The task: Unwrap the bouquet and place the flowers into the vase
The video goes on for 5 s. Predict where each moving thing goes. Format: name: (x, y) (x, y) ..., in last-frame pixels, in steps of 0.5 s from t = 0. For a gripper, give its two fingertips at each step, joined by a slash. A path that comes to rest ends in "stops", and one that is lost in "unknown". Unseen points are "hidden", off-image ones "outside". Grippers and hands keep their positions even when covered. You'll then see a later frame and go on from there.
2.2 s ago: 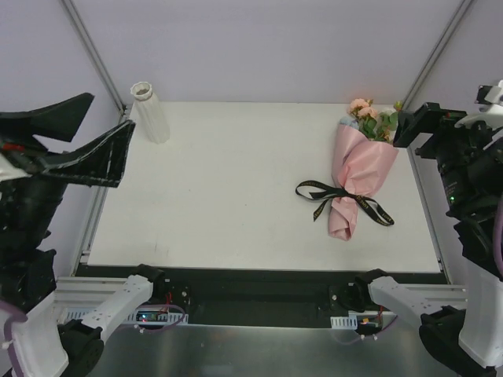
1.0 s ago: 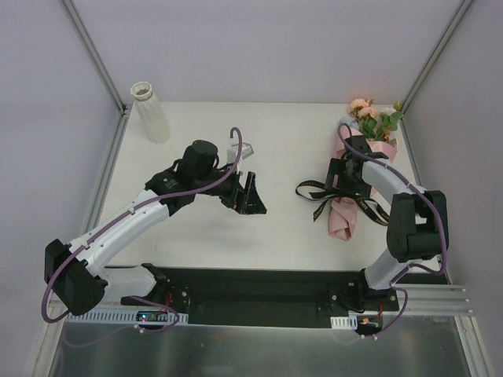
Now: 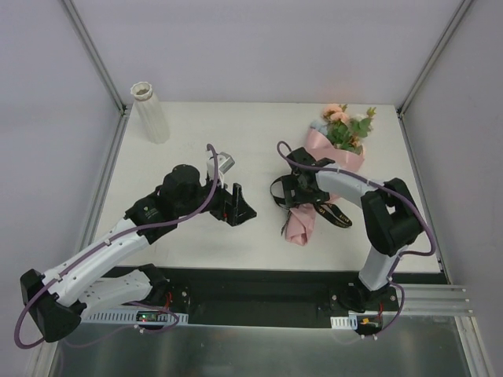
flower bouquet in pink wrapping: (328, 170) (317, 170) stops
black ribbon with gold lettering: (309, 203) (300, 209) stops
robot's left gripper: (240, 202)/(256, 213) (229, 205)/(250, 212) (263, 219)/(271, 222) (280, 217)/(285, 219) (283, 218)/(289, 220) (279, 219)/(286, 222) (280, 220)/(283, 221) (285, 218)/(286, 218) (290, 215)/(291, 215) (293, 215)/(293, 215) (302, 210)/(302, 210)
robot's right gripper: (293, 206)/(318, 202) (292, 203)/(318, 203) (310, 219)/(331, 221) (332, 213)/(348, 218) (329, 218)/(345, 223) (330, 218)/(346, 224) (332, 207)/(352, 215) (333, 214)/(351, 225) (337, 214)/(339, 215) (328, 204)/(340, 207) (312, 196)/(329, 205)

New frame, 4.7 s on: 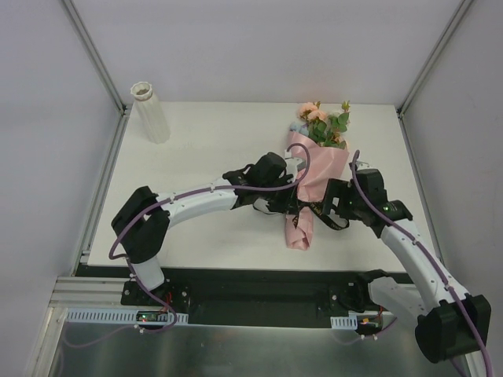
black ribbon with gold lettering: (302, 210) (302, 210) (303, 210) (303, 210) (303, 210) (303, 210) (302, 209) (302, 208) (302, 204) (298, 199) (296, 194)
robot's left gripper: (300, 213)/(300, 213) (302, 210)/(302, 210) (287, 205)/(301, 212) (272, 196)/(280, 197) (288, 194)/(295, 194) (291, 200)/(297, 200) (296, 199)/(297, 199) (298, 194)/(298, 194) (289, 193)/(289, 193) (285, 158)/(285, 158) (230, 148)/(230, 148)
robot's right gripper: (321, 206)/(346, 211) (298, 198)/(313, 209) (299, 203)/(299, 203) (303, 203)/(303, 203) (303, 204)/(303, 204) (303, 204)/(303, 204) (303, 204)/(303, 204) (310, 203)/(310, 203) (339, 216)/(339, 216) (344, 224)/(344, 224) (345, 221)/(345, 221)

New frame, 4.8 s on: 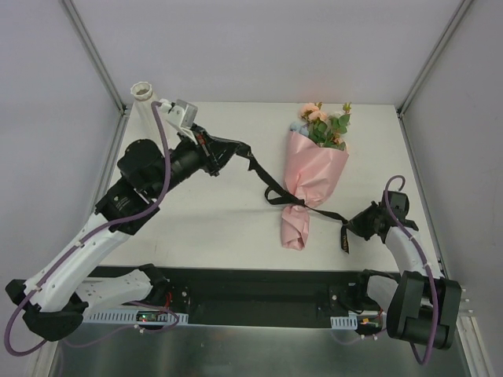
flower bouquet in pink wrapping: (314, 170) (314, 170) (314, 170) (309, 170) (299, 168) (305, 168) (321, 177) (329, 181) stops
black ribbon with gold lettering: (292, 196) (302, 189) (304, 190) (292, 195) (288, 187) (332, 192) (334, 202) (325, 206) (308, 206) (295, 208) (290, 209)
robot's left gripper: (241, 142)/(241, 142) (227, 179)/(227, 179) (223, 182)/(223, 182) (208, 125)/(208, 125) (287, 119)/(287, 119) (372, 132)/(372, 132) (371, 145)/(371, 145) (335, 133)/(335, 133) (325, 136)/(325, 136) (321, 139)/(321, 139) (308, 138)/(308, 138)
robot's right gripper: (345, 224)/(345, 224) (348, 172)/(348, 172) (412, 158)/(412, 158) (377, 212)/(377, 212) (334, 189)/(334, 189) (394, 193)/(394, 193) (344, 195)/(344, 195) (276, 212)/(284, 205) (313, 213)/(339, 206) (324, 203)/(353, 190) (291, 212)/(314, 195)

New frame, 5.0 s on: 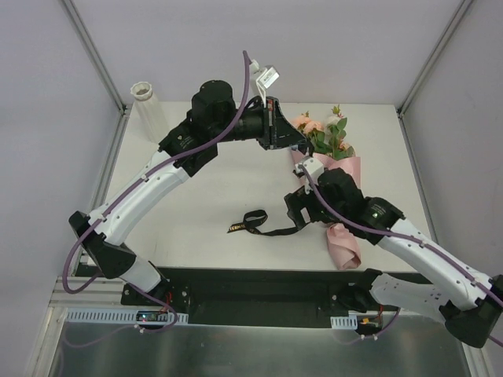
black ribbon with gold lettering: (290, 209) (287, 198) (283, 196) (279, 194) (289, 205) (303, 220) (307, 223) stops
robot's left gripper: (306, 137)/(306, 137) (263, 117)/(263, 117) (255, 105)/(255, 105) (256, 107)/(256, 107) (295, 138)/(304, 142) (313, 185)/(324, 189) (293, 217)/(301, 220) (294, 221)/(296, 222) (285, 226)/(289, 227) (280, 219)/(293, 222) (310, 208)/(313, 209)
robot's right gripper: (289, 213)/(312, 195) (284, 205)/(307, 188) (277, 196)/(300, 178) (275, 186)/(296, 172) (374, 193)/(374, 193) (369, 218)/(387, 239) (325, 210)/(347, 216) (315, 211)/(330, 216) (326, 211)/(329, 211) (354, 207)/(377, 219) (326, 219)/(326, 219)

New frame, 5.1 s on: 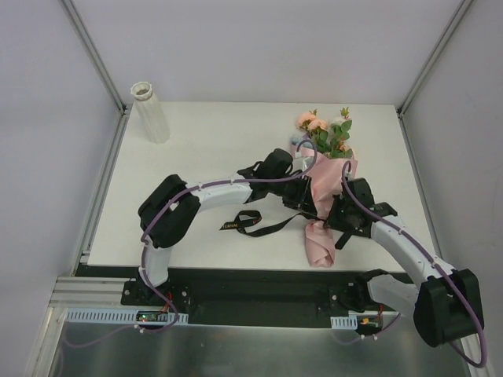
robot's left gripper: (314, 212)/(317, 212) (314, 219)/(317, 219) (308, 233)/(310, 233) (309, 233)/(310, 233) (308, 232)/(310, 233) (308, 233)/(310, 233) (308, 233)/(310, 234) (307, 232)/(309, 233) stops
robot's right gripper: (324, 225)/(324, 225) (318, 226)/(318, 226) (321, 213)/(323, 214) (318, 223)/(318, 223) (314, 223)/(316, 224) (313, 223)/(316, 226) (311, 224)/(315, 226) (313, 218)/(313, 218) (314, 215)/(316, 215) (310, 222)/(312, 222) (311, 221)/(313, 222)

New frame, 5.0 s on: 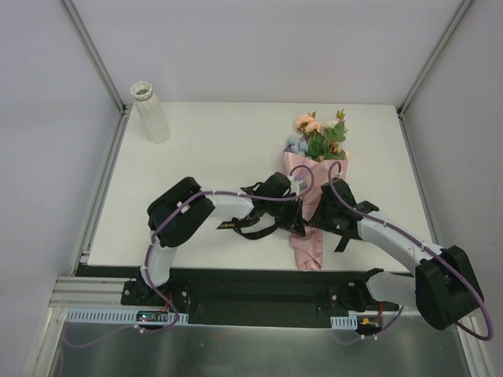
robot's right gripper: (310, 222)/(312, 223) (306, 221)/(311, 223) (306, 220)/(311, 223) (312, 221)/(312, 221) (316, 211)/(317, 211) (312, 222)/(315, 225) (310, 224)/(312, 226) (309, 221)/(312, 223) (312, 221)/(314, 222) (313, 221)/(313, 221) (311, 218)/(311, 218)

